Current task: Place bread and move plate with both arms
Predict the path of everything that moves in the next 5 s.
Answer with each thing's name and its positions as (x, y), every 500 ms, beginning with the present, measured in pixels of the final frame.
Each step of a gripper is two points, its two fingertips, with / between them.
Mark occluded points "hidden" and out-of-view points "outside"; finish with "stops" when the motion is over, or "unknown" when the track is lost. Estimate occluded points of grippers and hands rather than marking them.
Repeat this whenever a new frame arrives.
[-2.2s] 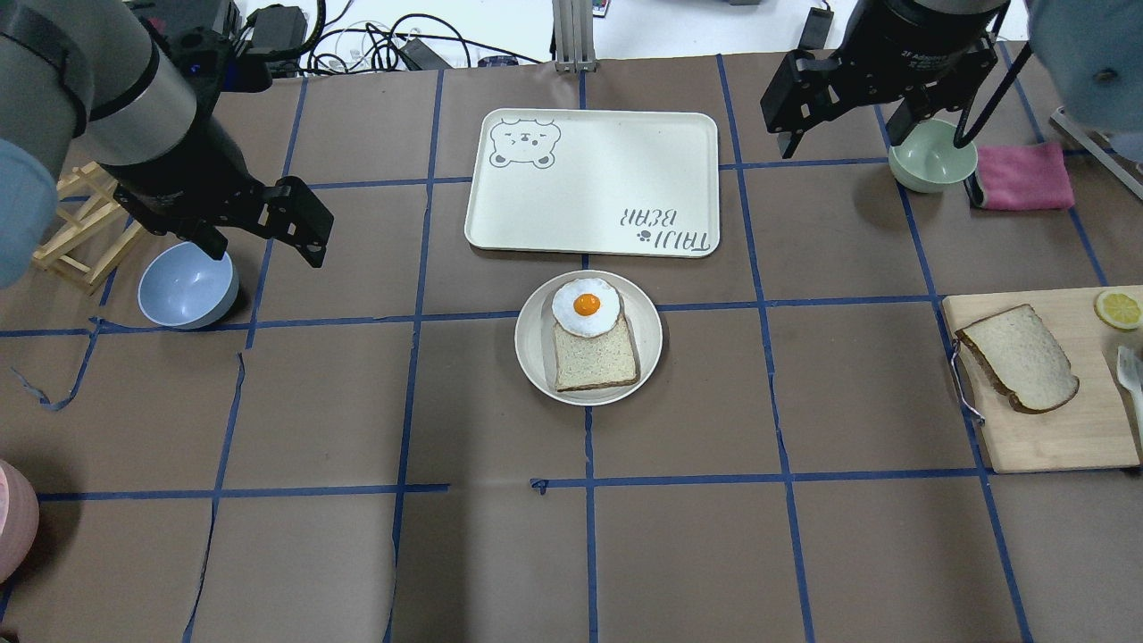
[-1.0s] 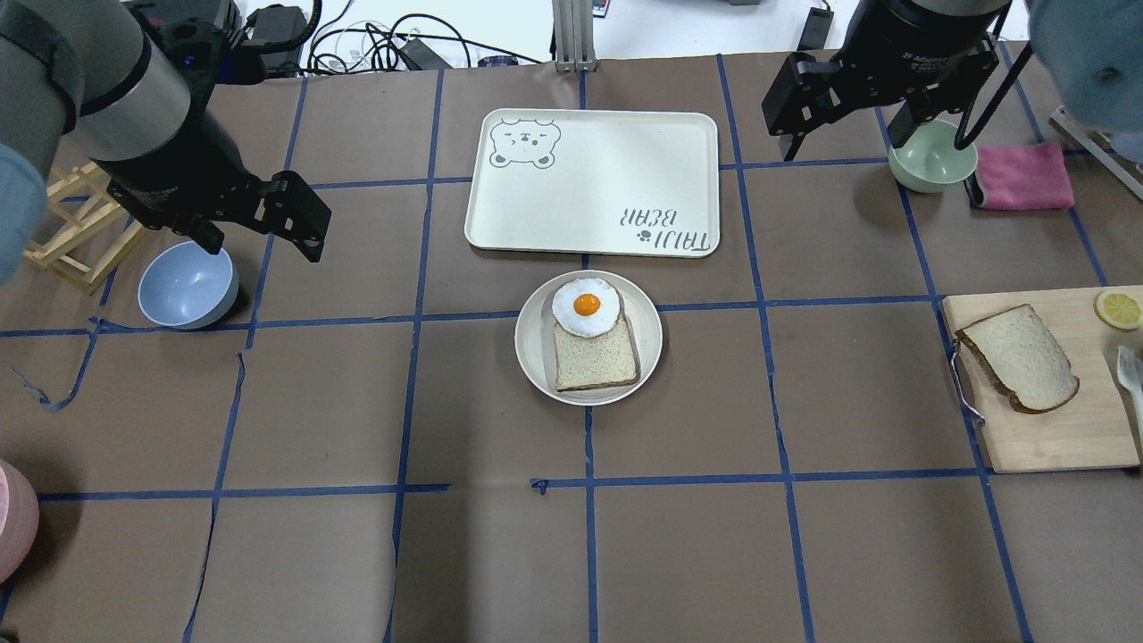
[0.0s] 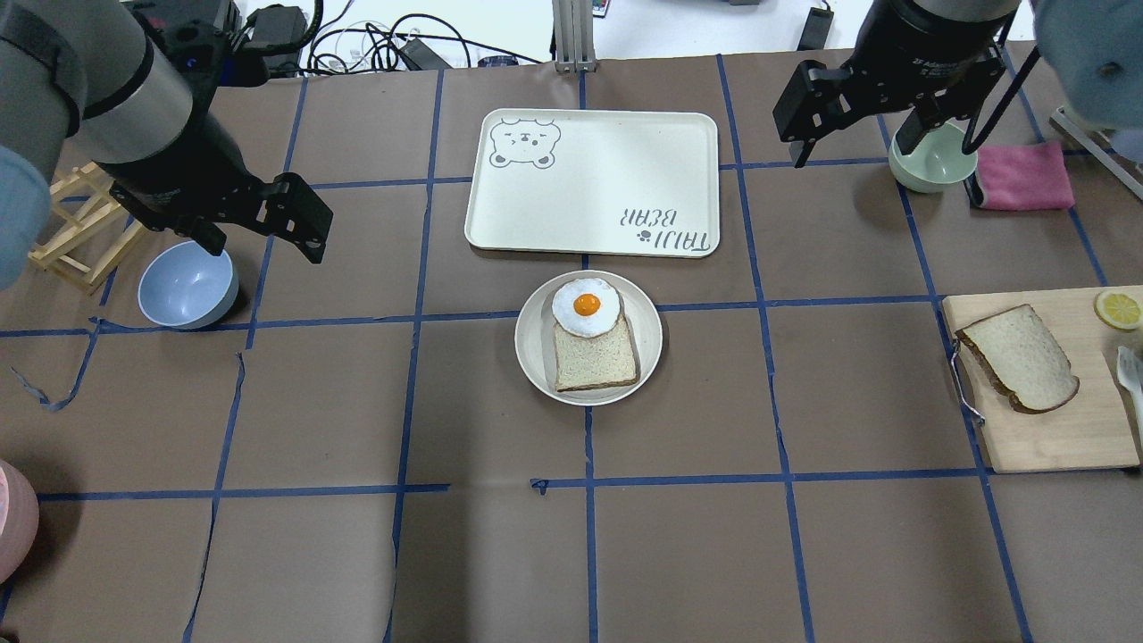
bread slice with dark crust: (1018, 357) (1018, 357) (1018, 357) (1018, 357) (1018, 357) (1018, 357) (1019, 357) (1023, 358) (1024, 354) (993, 336) (935, 308)
robot's right gripper: (798, 158)/(897, 148) (822, 178)/(918, 169) (905, 261)/(995, 253) (918, 322)/(998, 309) (932, 341)/(995, 323) (948, 338)/(995, 321) (962, 341)/(995, 330) (975, 340)/(981, 338) (978, 335)/(978, 335) (992, 306)/(992, 306) (939, 265)/(939, 265)

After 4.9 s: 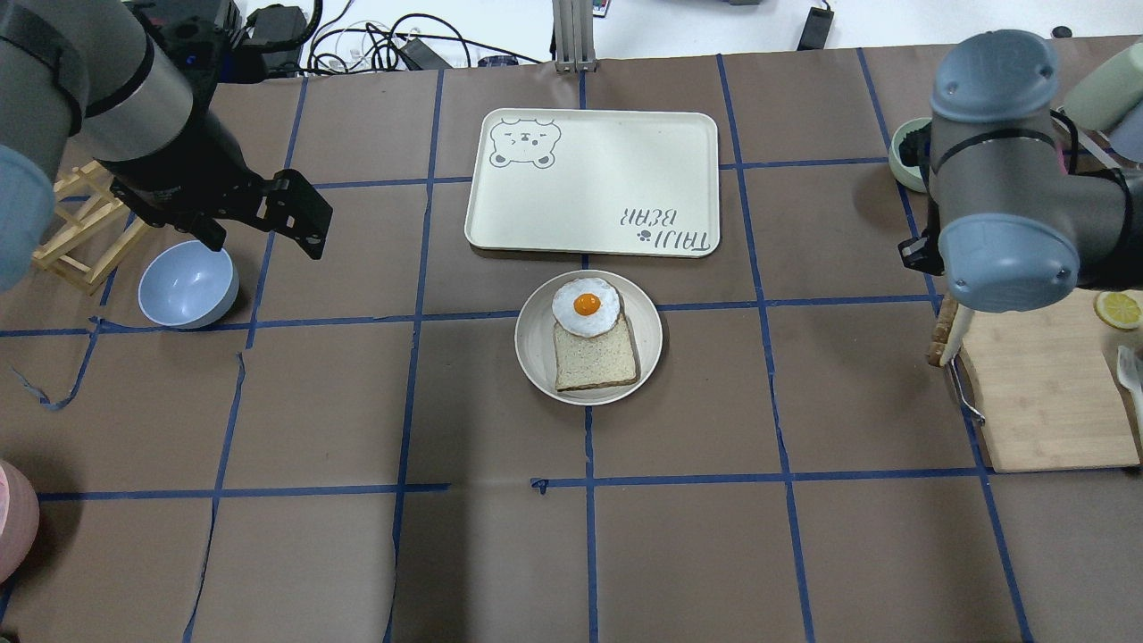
bread slice with dark crust: (955, 318) (832, 296) (680, 309) (628, 313) (619, 312) (610, 309) (602, 296) stops
robot's left gripper: (225, 244)/(316, 250) (224, 245)/(315, 250) (225, 244)/(316, 250) (226, 244)/(317, 249) (226, 244)/(317, 249) (226, 244)/(317, 249) (227, 244)/(318, 250) (232, 246)/(322, 252) (240, 250)/(327, 255) (307, 248)/(381, 248) (391, 281)/(453, 275)
robot's right gripper: (959, 277)/(959, 277) (795, 235)/(796, 235) (638, 260)/(638, 260) (610, 266)/(610, 266) (610, 278)/(610, 278) (590, 279)/(593, 279) (558, 282)/(576, 281) (607, 209)/(666, 200) (735, 156)/(820, 137) (753, 155)/(843, 138) (764, 143)/(856, 126)

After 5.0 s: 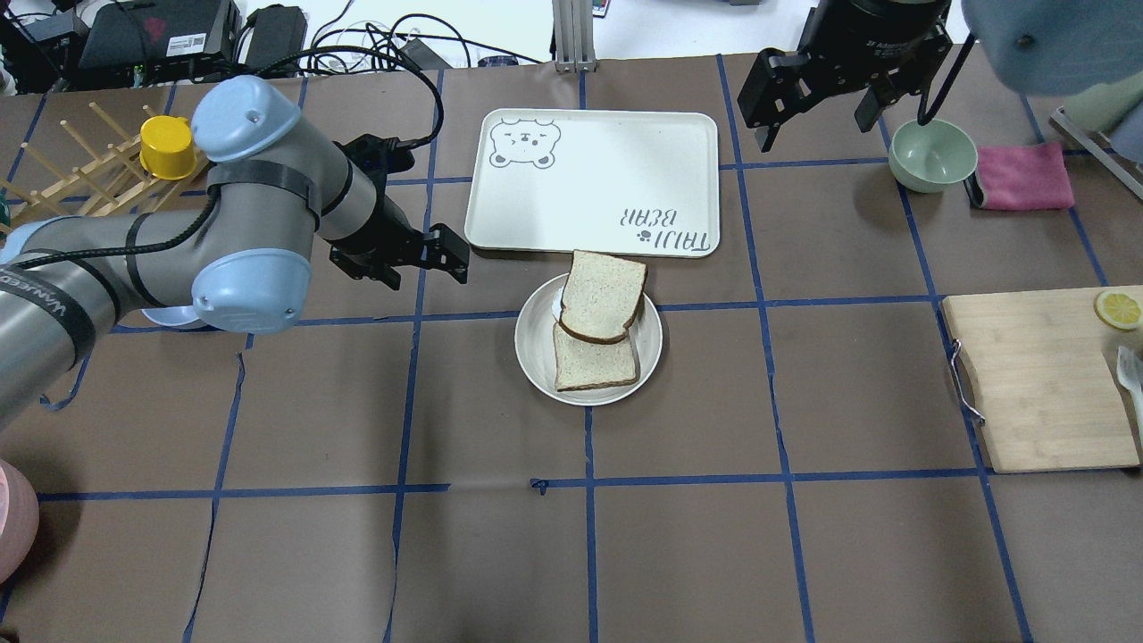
bread slice with dark crust: (602, 296) (602, 296) (604, 297) (607, 297) (610, 298) (616, 264) (624, 213) (629, 164) (617, 144) stops
round white plate: (588, 338) (588, 338) (589, 339) (591, 340) (592, 342) (598, 308) (606, 256) (612, 207) (603, 182) stops
square pale bread slice: (595, 354) (595, 354) (595, 354) (597, 356) (598, 357) (603, 322) (610, 271) (615, 221) (604, 196) stops
fried egg: (586, 305) (586, 305) (587, 306) (589, 307) (591, 309) (596, 275) (603, 225) (608, 177) (597, 155) stops
robot's left gripper: (398, 282)/(459, 276) (454, 310)/(511, 304) (482, 334)/(526, 331) (493, 339)/(525, 338) (518, 340)/(520, 340) (528, 326)/(530, 326) (536, 285)/(538, 284) (538, 208)/(540, 207) (531, 183)/(533, 183) (524, 184)/(536, 180) (466, 162)/(516, 147)

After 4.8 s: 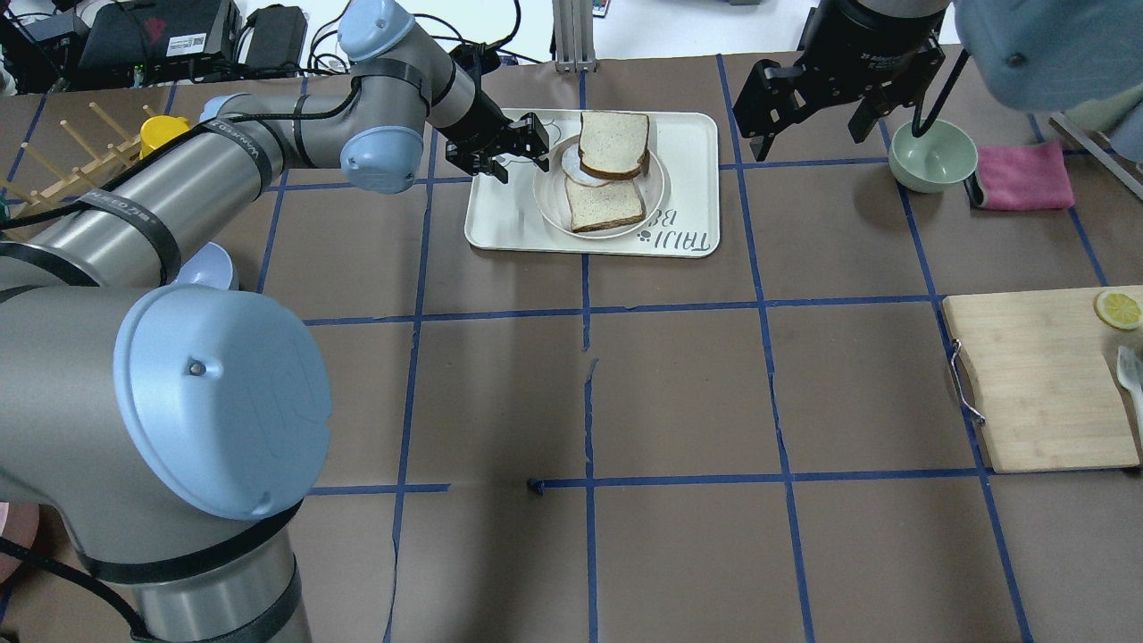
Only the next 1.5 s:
robot's left gripper: (507, 176)/(539, 167) (415, 150)/(473, 137) (321, 153)/(392, 142) (259, 193)/(339, 176)

